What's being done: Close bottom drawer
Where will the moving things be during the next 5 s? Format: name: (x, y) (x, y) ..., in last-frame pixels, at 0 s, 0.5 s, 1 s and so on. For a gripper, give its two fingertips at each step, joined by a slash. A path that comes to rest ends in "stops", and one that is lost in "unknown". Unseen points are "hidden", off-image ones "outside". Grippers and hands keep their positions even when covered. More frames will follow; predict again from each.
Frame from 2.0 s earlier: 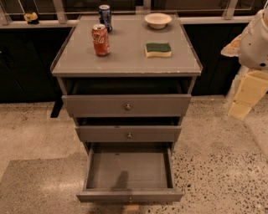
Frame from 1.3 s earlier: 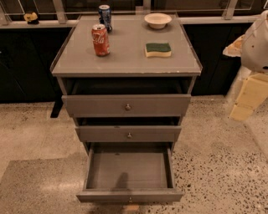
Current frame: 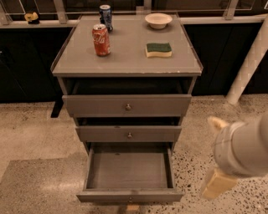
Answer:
robot gripper with yellow fingers: (209, 119)/(204, 196) (205, 140)/(200, 203) (201, 161)/(196, 210) (202, 175)/(195, 212) (211, 173)/(198, 212) (213, 169)/(197, 212) (209, 169)/(196, 206) (203, 168)/(191, 201) (201, 174)/(189, 204) (196, 183)/(186, 211) (196, 188)/(186, 212)

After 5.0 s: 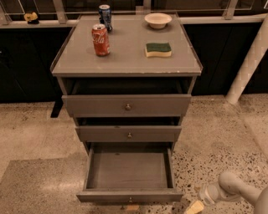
gray wooden drawer with small knob: (130, 172) (130, 172) (130, 172) (130, 172) (130, 172) (130, 171) (130, 168) (131, 167) (131, 163) (130, 159) (130, 155)
robot gripper with yellow fingers: (196, 188)/(186, 212) (190, 193)/(185, 212) (185, 197)/(184, 212) (181, 200)/(182, 212) (178, 198)/(180, 212) (174, 196)/(177, 212) (176, 193)/(176, 212) (175, 193)/(172, 212) (173, 189)/(169, 209) (170, 183)/(166, 203) (168, 177)/(163, 196)

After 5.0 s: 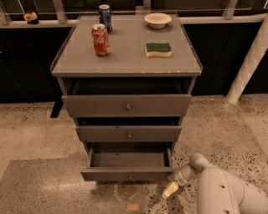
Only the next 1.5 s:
gray wooden drawer with small knob: (130, 155) (131, 147) (131, 142) (130, 140)
robot gripper with yellow fingers: (168, 177)/(163, 196) (166, 166)/(160, 185) (166, 157)/(157, 174) (165, 155)/(156, 171)

